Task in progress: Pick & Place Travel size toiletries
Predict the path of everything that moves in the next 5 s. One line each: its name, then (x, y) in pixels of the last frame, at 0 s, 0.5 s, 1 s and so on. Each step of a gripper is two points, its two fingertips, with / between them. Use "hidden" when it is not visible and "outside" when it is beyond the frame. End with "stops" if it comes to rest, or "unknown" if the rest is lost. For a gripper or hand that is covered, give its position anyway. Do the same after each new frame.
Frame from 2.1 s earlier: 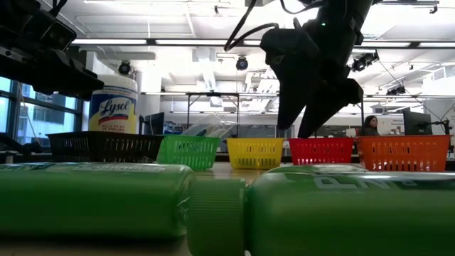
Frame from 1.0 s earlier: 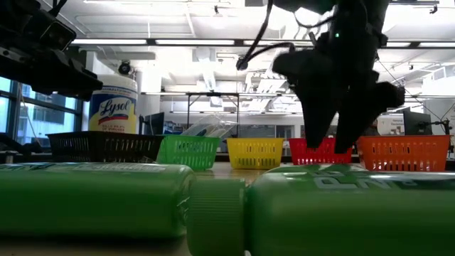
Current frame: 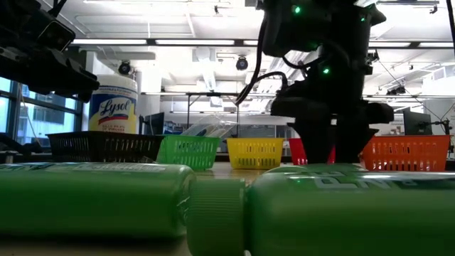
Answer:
black comb in clear wrapper: hidden hidden hidden hidden hidden (315, 143) (285, 50) (301, 12) (334, 19) hidden hidden
robot's right gripper: (327, 192)/(349, 186) (357, 212)/(353, 202) (380, 216)/(369, 206) (361, 199)/(358, 196) (358, 184)/(358, 183) (333, 141)/(333, 141) (304, 49)/(304, 49) (318, 7)/(318, 7) (356, 21)/(356, 21) (365, 39)/(365, 39) (374, 80)/(374, 80)

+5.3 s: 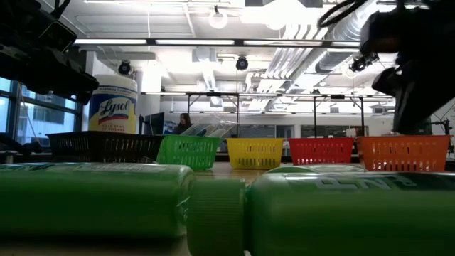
black comb in clear wrapper: hidden hidden hidden hidden hidden hidden (362, 152) (336, 67) (350, 51) (353, 39) (334, 59)
robot's right gripper: (400, 132)/(399, 132) (411, 152)/(396, 149) (401, 180)/(382, 168) (424, 198)/(401, 189) (404, 199)/(394, 194) (380, 177)/(377, 175) (366, 153)/(366, 153) (335, 62)/(335, 62) (360, 47)/(360, 47) (360, 36)/(360, 37) (336, 51)/(336, 51)

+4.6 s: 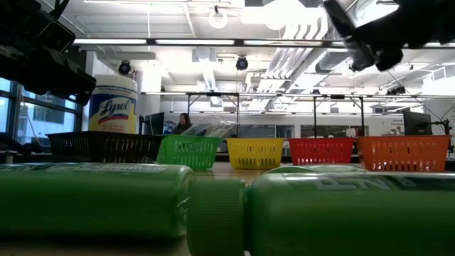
black comb in clear wrapper: (348, 31) (331, 65) (330, 115) (323, 144) hidden hidden hidden hidden hidden hidden hidden
robot's left gripper: (89, 92)/(89, 92) (90, 92)/(90, 92) (90, 92)/(90, 92) (90, 92)/(90, 92) (90, 92)/(90, 92) (90, 92)/(90, 92) (89, 92)/(89, 92) (89, 92)/(89, 92) (88, 92)/(88, 92) (79, 107)/(79, 107) (20, 85)/(20, 85)
robot's right gripper: (353, 34)/(352, 34) (334, 62)/(334, 62) (330, 116)/(330, 116) (326, 141)/(325, 141) (327, 133)/(313, 124) (311, 104)/(306, 99) outside (352, 26)/(352, 26) (354, 42)/(353, 42) (354, 46)/(353, 46) (354, 55)/(354, 56)

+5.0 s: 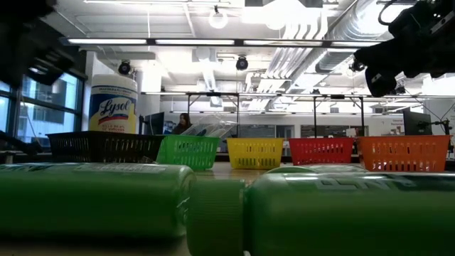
black eye mask in plastic bag: hidden hidden hidden hidden hidden hidden hidden hidden (76, 38) (234, 10) (289, 43)
robot's left gripper: (20, 85)/(20, 85) outside outside outside outside outside outside outside (66, 36)/(66, 36) (215, 11)/(215, 11) (263, 42)/(263, 42)
robot's right gripper: (354, 55)/(354, 56) (358, 55)/(358, 55) (360, 59)/(360, 60) (370, 55)/(369, 56) (373, 54)/(373, 54) (376, 54)/(375, 54) (375, 54)/(375, 54) (375, 54)/(375, 54) (376, 54)/(376, 54) (378, 8)/(377, 8) (367, 5)/(366, 5)

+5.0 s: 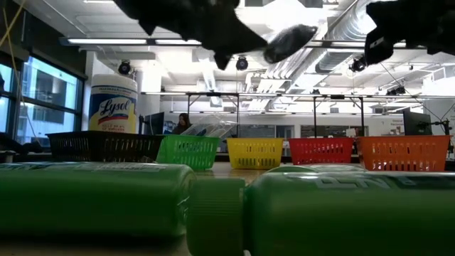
black eye mask in plastic bag: (289, 43) (290, 54) (289, 60) (287, 63) (286, 62) (284, 60) (305, 49) (326, 41) (354, 68) (393, 98) (403, 123)
robot's left gripper: (263, 42)/(263, 42) (270, 44)/(270, 44) (264, 51)/(264, 51) (262, 55)/(262, 55) (263, 53)/(263, 53) (257, 49)/(257, 49) (191, 24)/(191, 19) (129, 41)/(128, 41) (116, 71)/(116, 71) (114, 77)/(114, 77) (114, 77)/(114, 77)
robot's right gripper: (367, 5)/(366, 5) (349, 28)/(341, 41) (309, 23)/(305, 48) (286, 45)/(288, 65) (279, 50)/(278, 57) (276, 51)/(276, 52) (288, 41)/(287, 43) (315, 30)/(315, 32) (336, 59)/(336, 60) (372, 93)/(373, 95) (390, 125)/(391, 125)

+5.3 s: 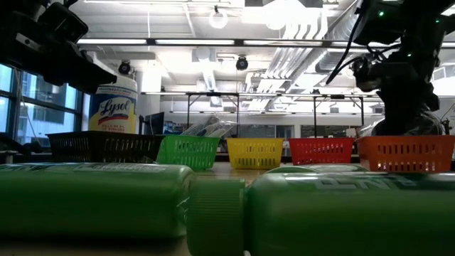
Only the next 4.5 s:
robot's left gripper: (114, 77)/(114, 77) (112, 78)/(112, 78) (109, 85)/(109, 85) (109, 86)/(109, 86) (109, 86)/(109, 86) (110, 85)/(110, 85) (110, 85)/(110, 85) (110, 85)/(110, 85) (112, 80)/(112, 80) (113, 75)/(113, 75)
robot's right gripper: (388, 137)/(390, 138) (377, 136)/(381, 140) (376, 129)/(381, 135) (377, 119)/(380, 127) (376, 119)/(380, 127) (373, 120)/(377, 128) (362, 114)/(365, 122) (349, 103)/(352, 114) (349, 100)/(351, 111) (383, 115)/(387, 124)

